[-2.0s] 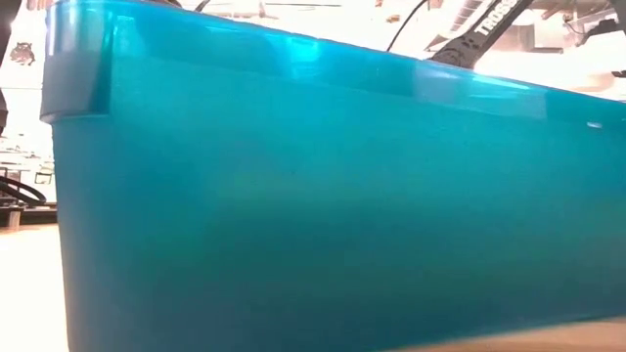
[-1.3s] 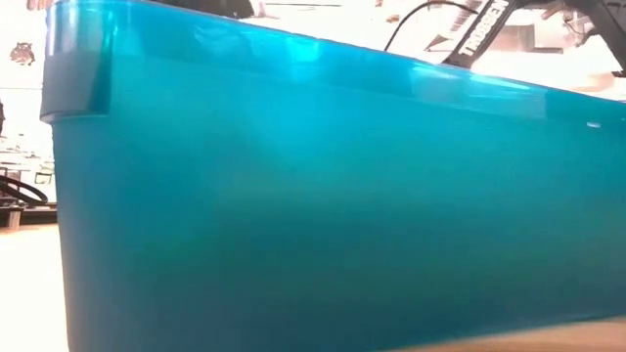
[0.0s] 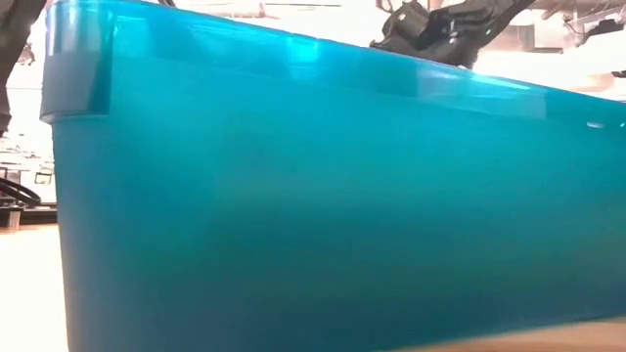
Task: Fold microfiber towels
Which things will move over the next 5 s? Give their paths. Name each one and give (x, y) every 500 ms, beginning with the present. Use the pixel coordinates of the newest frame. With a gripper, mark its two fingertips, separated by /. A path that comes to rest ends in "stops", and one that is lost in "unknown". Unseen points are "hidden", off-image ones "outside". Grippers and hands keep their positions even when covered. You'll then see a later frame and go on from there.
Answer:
translucent blue plastic bin: (342, 186) (342, 186) (342, 186) (342, 186) (342, 186) (342, 186) (342, 186) (334, 186) (323, 186) (315, 186) (315, 186)
yellow microfiber towel: hidden hidden hidden (458, 66) (467, 70) (438, 83) (346, 108) hidden hidden hidden hidden
left gripper: (240, 191)/(254, 191) (284, 147)/(303, 147) (264, 89)/(280, 87) (244, 31)/(257, 28) (322, 34)/(333, 27) (352, 44)/(363, 36) (275, 44)/(289, 39) (259, 73)/(275, 69) (259, 108)/(277, 107) (264, 134)/(285, 133) (286, 119)/(314, 116)
right gripper: (386, 186)/(406, 186) (411, 200)/(425, 200) (420, 112)/(434, 112) (429, 23)/(443, 23) outside outside (469, 31)/(492, 47) (448, 67)/(473, 79) (422, 111)/(449, 119) (402, 145)/(432, 150) (407, 138)/(442, 143)

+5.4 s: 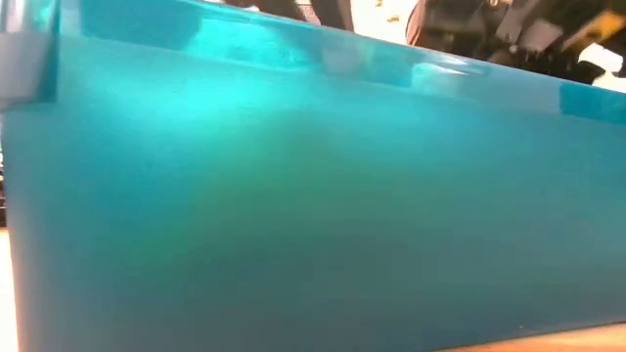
left gripper: (303, 108)/(337, 103) (330, 124)/(360, 121) (357, 156)/(381, 156) (324, 174)/(345, 174) (291, 191)/(308, 191) (264, 205)/(278, 205) (264, 205)/(275, 205) (313, 179)/(323, 179) (336, 167)/(346, 167) (326, 182)/(335, 182) (319, 198)/(329, 198)
right gripper: (411, 132)/(450, 137) (440, 144)/(474, 149) (469, 171)/(499, 176) (466, 183)/(490, 186) (463, 196)/(481, 197) (460, 205)/(474, 205) (460, 205)/(470, 205) (460, 187)/(469, 187) (428, 173)/(438, 173) (405, 183)/(415, 183) (393, 198)/(403, 198)

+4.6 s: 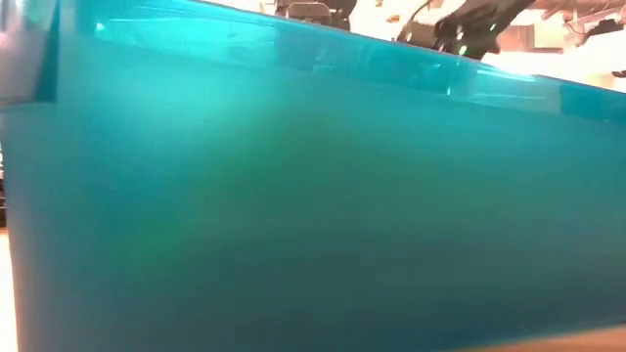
left gripper: (323, 186)/(333, 186) (318, 200)/(328, 200) (318, 203)/(328, 203) (318, 205)/(328, 205) (313, 200)/(328, 200) (304, 194)/(325, 194) (286, 185)/(311, 185) (274, 182)/(298, 182) (261, 186)/(285, 186) (247, 194)/(272, 194) (246, 202)/(269, 202)
right gripper: (401, 186)/(411, 186) (391, 200)/(401, 200) (391, 203)/(403, 203) (391, 205)/(405, 205) (394, 200)/(411, 200) (401, 193)/(422, 193) (420, 181)/(444, 181) (417, 181)/(441, 181) (437, 186)/(461, 186) (472, 194)/(497, 194) (505, 204)/(527, 204)

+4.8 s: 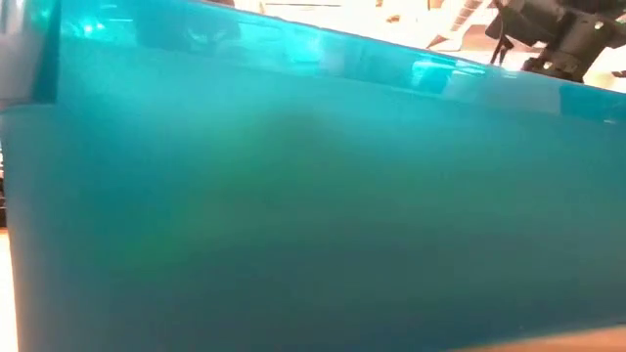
left gripper: (245, 200)/(269, 200) (249, 205)/(269, 205) (254, 205)/(274, 205) (262, 208)/(279, 208) (266, 210)/(281, 210) (269, 210)/(284, 210) (269, 210)/(284, 210) (274, 205)/(289, 205) (271, 208)/(284, 208) (269, 210)/(279, 210) (264, 196)/(274, 196)
right gripper: (499, 200)/(523, 200) (514, 210)/(533, 210) (514, 210)/(523, 210) (514, 210)/(523, 210) (514, 210)/(523, 210) (514, 210)/(523, 210) (514, 210)/(523, 210) (514, 210)/(523, 210) (514, 210)/(523, 210) (514, 210)/(523, 210) (509, 200)/(518, 200)

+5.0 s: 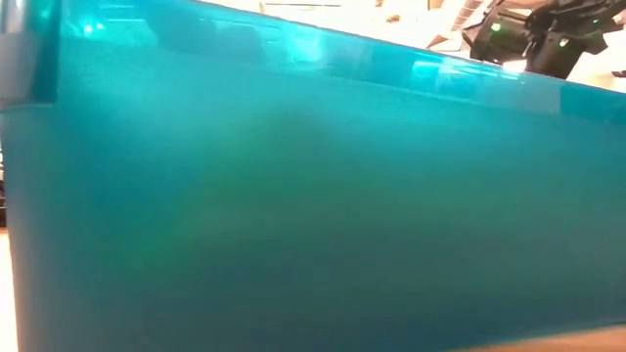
left gripper: (264, 196)/(274, 196) (259, 191)/(269, 191) (254, 200)/(264, 200) (254, 203)/(264, 203) (254, 203)/(267, 203) (254, 198)/(271, 198) (242, 196)/(262, 196) (212, 196)/(231, 196) (198, 196)/(217, 196) (196, 196)/(215, 196) (213, 193)/(233, 193)
right gripper: (509, 200)/(518, 200) (488, 196)/(498, 196) (469, 200)/(479, 200) (469, 203)/(479, 203) (480, 204)/(493, 204) (498, 202)/(515, 202) (511, 202)/(531, 202) (517, 205)/(537, 205) (501, 198)/(520, 198) (483, 201)/(503, 201) (491, 202)/(511, 202)

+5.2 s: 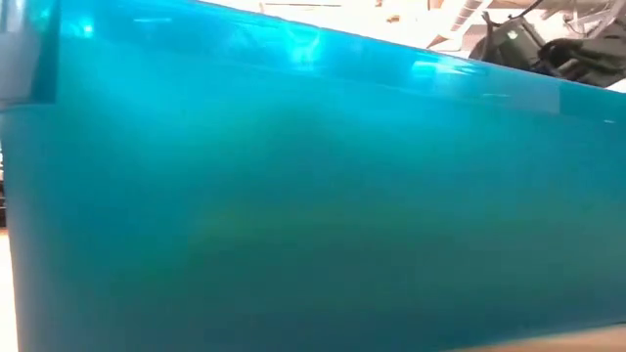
left gripper: (225, 191)/(245, 191) (236, 191)/(255, 191) (245, 191)/(264, 191) stops
right gripper: (499, 200)/(518, 200) (526, 206)/(546, 206) (547, 208)/(566, 208) (541, 204)/(560, 204) (538, 208)/(558, 208) (535, 206)/(555, 206) (528, 209)/(547, 209) (526, 208)/(545, 208) (531, 205)/(550, 205) stops

